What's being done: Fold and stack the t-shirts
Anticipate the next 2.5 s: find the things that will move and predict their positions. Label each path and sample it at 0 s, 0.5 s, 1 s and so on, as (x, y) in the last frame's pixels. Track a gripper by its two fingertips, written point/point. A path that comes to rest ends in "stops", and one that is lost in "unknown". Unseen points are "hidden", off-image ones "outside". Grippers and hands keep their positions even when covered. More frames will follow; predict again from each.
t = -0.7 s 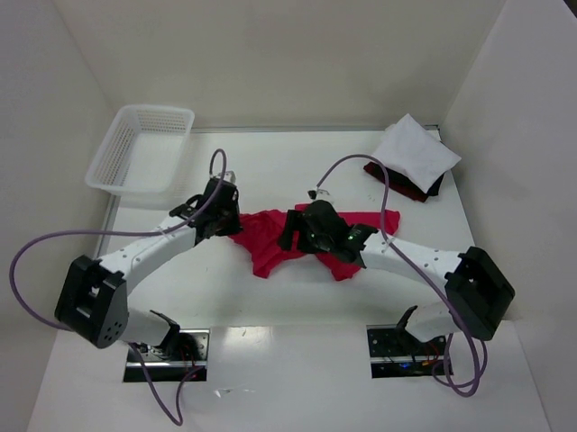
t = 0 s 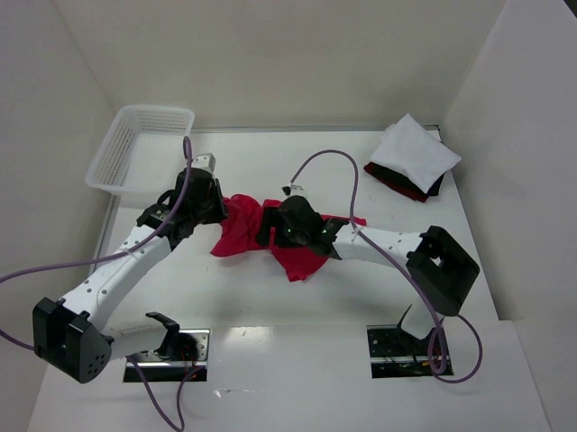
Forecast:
red t-shirt: (282, 235) (282, 235) (282, 236) (281, 232) (275, 208) (249, 186)
left gripper: (226, 212)/(223, 217) (227, 213)/(223, 217) (227, 213)/(224, 218) (226, 209)/(222, 213) (216, 174)/(214, 179) (200, 162)/(198, 166)
right gripper: (266, 209)/(258, 241) (256, 213)/(246, 245) (248, 219)/(238, 246) (252, 222)/(249, 230) (293, 151)/(294, 156) (315, 149)/(315, 154)

